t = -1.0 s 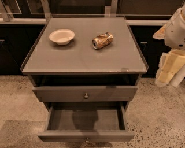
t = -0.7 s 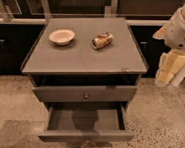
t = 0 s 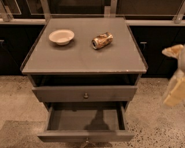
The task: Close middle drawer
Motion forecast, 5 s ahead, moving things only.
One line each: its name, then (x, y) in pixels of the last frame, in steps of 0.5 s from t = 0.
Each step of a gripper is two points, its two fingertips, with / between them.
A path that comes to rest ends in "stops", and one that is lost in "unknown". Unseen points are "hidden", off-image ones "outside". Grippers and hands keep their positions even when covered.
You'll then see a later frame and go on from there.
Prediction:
robot gripper: (163, 52)/(166, 105) (159, 79)/(149, 128) (150, 111)/(129, 147) (147, 118)/(129, 147) (146, 119)/(125, 146) (143, 124)/(122, 145) (138, 129)/(122, 142) (132, 133)/(124, 139) (127, 136)/(126, 138) (125, 145)/(124, 146) (119, 145)/(118, 146)

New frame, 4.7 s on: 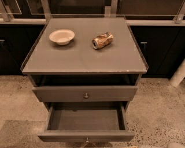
gray middle drawer with metal knob: (86, 122) (86, 122) (86, 119) (87, 116) (87, 115) (87, 113) (87, 110) stops
robot gripper: (125, 147)/(124, 147) (116, 144)/(115, 145) (112, 136)/(111, 138) (112, 129)/(111, 131) (112, 125)/(111, 127) (111, 122)/(110, 124) (110, 118)/(109, 120) (108, 113)/(107, 115) (107, 111)/(106, 113) (110, 112)/(109, 114) (118, 116)/(117, 118)

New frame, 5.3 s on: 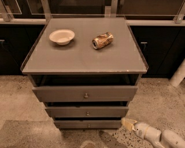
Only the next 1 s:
robot gripper: (123, 118)/(121, 121) (123, 118)/(120, 121) (125, 118)/(117, 122)

